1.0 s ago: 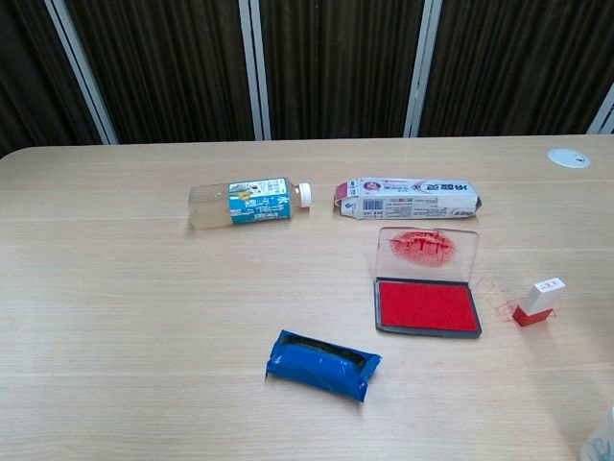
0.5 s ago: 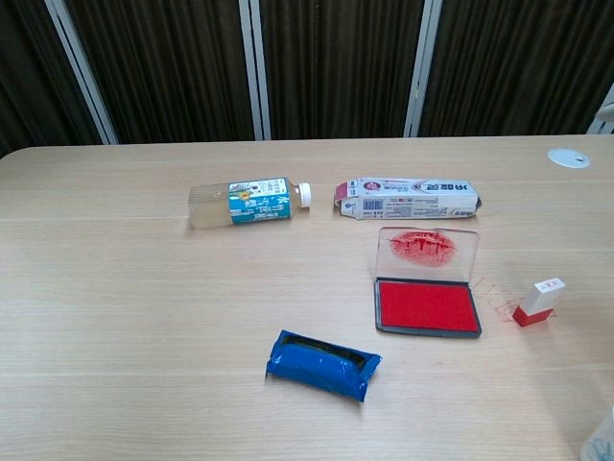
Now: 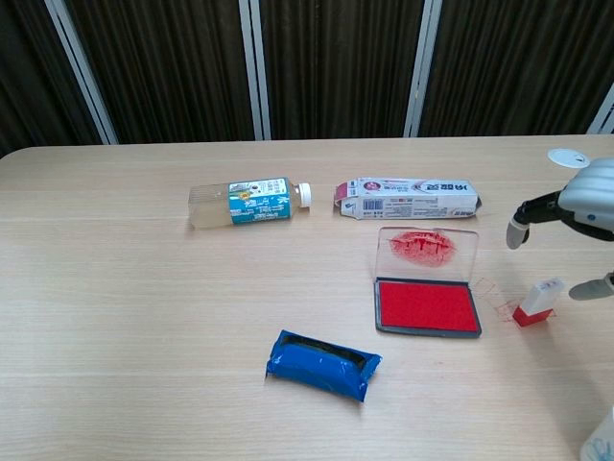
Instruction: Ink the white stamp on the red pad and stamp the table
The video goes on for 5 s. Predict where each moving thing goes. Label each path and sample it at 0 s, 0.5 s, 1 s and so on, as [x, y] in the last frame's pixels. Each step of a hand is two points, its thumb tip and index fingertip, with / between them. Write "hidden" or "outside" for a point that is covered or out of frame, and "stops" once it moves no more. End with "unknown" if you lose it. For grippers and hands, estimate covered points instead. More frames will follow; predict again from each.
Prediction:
white stamp with red base: [538, 303] [538, 303] [538, 303] [538, 303] [536, 301] [510, 281] [462, 259] [432, 272] [424, 285] [428, 292] [443, 284]
right robot hand: [572, 293]/[513, 245] [560, 306]/[508, 275] [560, 306]/[518, 279] [556, 305]/[526, 285] [549, 299]/[525, 285] [519, 274]/[500, 264] [471, 253]/[453, 241] [439, 268]/[421, 257] [430, 282]/[411, 272] [433, 290]/[414, 281] [449, 282]/[431, 272]

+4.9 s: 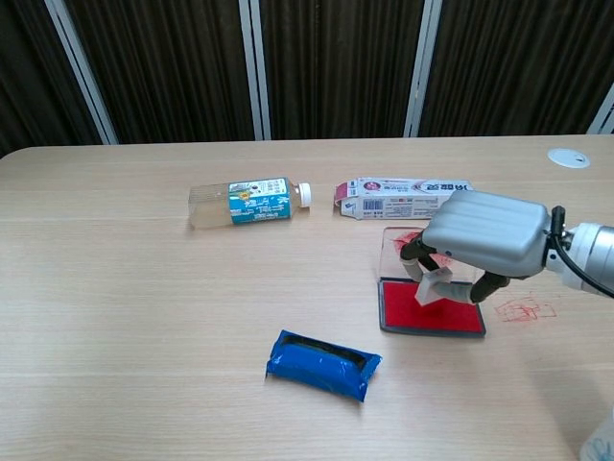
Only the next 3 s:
white stamp with red base: [431, 290] [493, 260] [526, 278] [539, 292] [532, 292] stops
right robot hand: [436, 288]/[418, 279] [500, 255]/[480, 246] [533, 273]/[513, 264] [552, 291]/[528, 274] [553, 289]/[524, 267] [566, 248]/[537, 218] outside

